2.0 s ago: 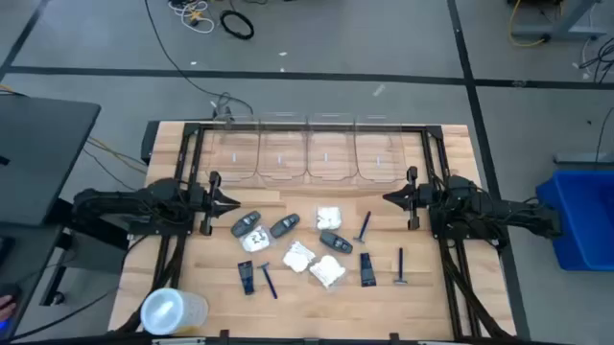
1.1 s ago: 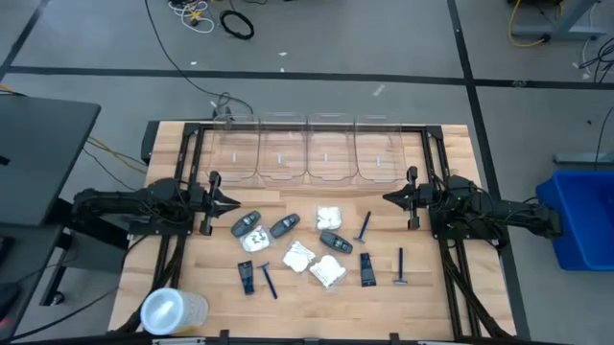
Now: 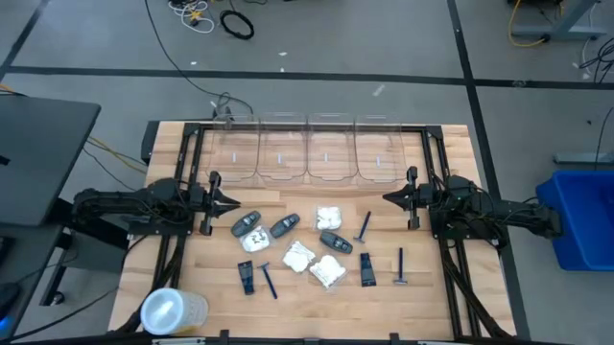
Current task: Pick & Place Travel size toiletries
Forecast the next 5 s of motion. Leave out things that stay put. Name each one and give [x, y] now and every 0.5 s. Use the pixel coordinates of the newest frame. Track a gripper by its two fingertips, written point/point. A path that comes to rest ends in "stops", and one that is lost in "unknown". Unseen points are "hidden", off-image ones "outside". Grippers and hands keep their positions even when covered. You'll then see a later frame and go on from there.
robot's left gripper: [241, 204]/[240, 207] [241, 204]/[240, 207] [241, 204]/[240, 207] [241, 204]/[240, 207] [239, 204]/[238, 206] [239, 199]/[238, 201] [219, 182]/[219, 185] [221, 170]/[221, 173] [241, 169]/[240, 172] [254, 180]/[254, 183] [251, 191]/[251, 193]

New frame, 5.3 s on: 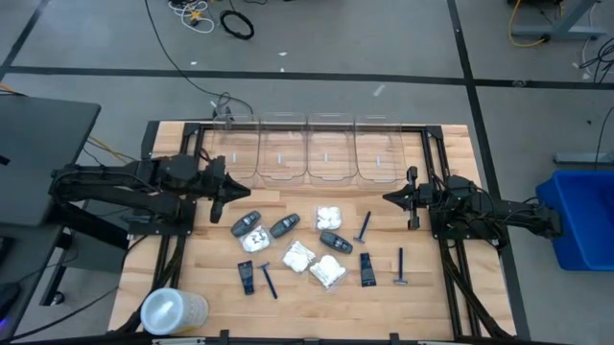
robot's left gripper: [251, 191]/[251, 194] [256, 199]/[256, 201] [266, 199]/[266, 201] [265, 200]/[265, 202] [256, 206]/[257, 208] [254, 208]/[254, 210] [242, 221]/[243, 223] [241, 221]/[242, 223] [237, 213]/[243, 222] [233, 217]/[241, 228] [234, 218]/[243, 230]

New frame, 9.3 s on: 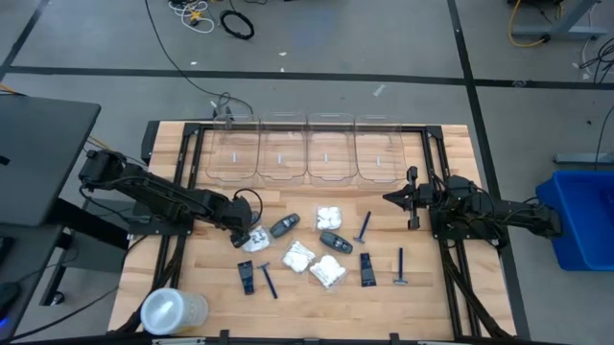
dark gray bottle: [246, 223] [246, 223] [246, 223] [246, 222] [251, 222] [256, 222] [264, 219] [270, 218] [275, 208] [273, 200] [260, 182]
robot's left gripper: [235, 219]/[244, 232] [236, 220]/[243, 231] [237, 220]/[243, 231] [237, 221]/[243, 231] [239, 222]/[244, 232] [246, 220]/[251, 231] [254, 218]/[258, 230] [260, 215]/[263, 228] [266, 205]/[269, 218] [265, 200]/[268, 213] [250, 183]/[255, 195]

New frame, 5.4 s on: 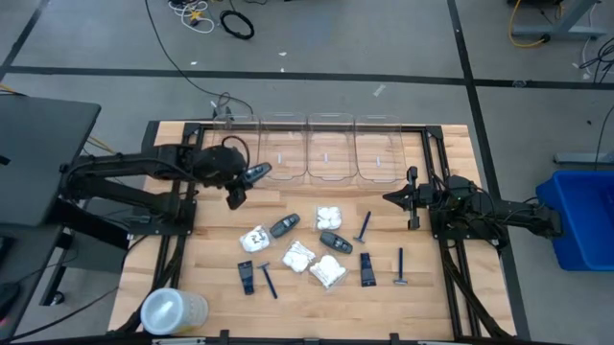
dark gray bottle: [255, 173] [241, 152] [234, 145] [230, 151] [228, 153] [237, 166] stops
robot's left gripper: [247, 173]/[252, 185] [231, 149]/[240, 158] [225, 149]/[234, 157] [220, 155]/[230, 162] [218, 157]/[229, 165] [218, 157]/[229, 165] [223, 151]/[234, 160] [229, 150]/[240, 160] [244, 170]/[252, 182] [249, 186]/[255, 200] [257, 193]/[263, 208]

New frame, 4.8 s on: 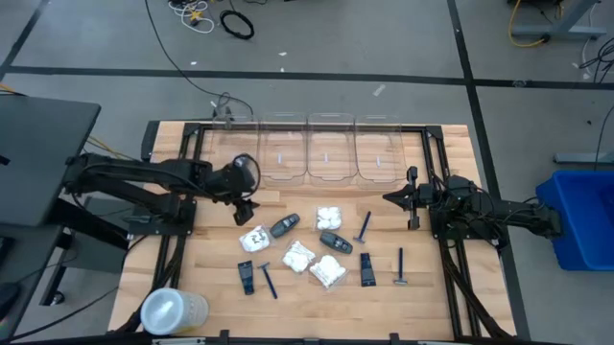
robot's left gripper: [252, 192]/[258, 206] [267, 196]/[272, 211] [272, 206]/[279, 220] [271, 206]/[279, 219] [271, 210]/[281, 224] [272, 211]/[283, 228] [275, 208]/[287, 225] [278, 210]/[289, 227] [274, 218]/[285, 233] stops

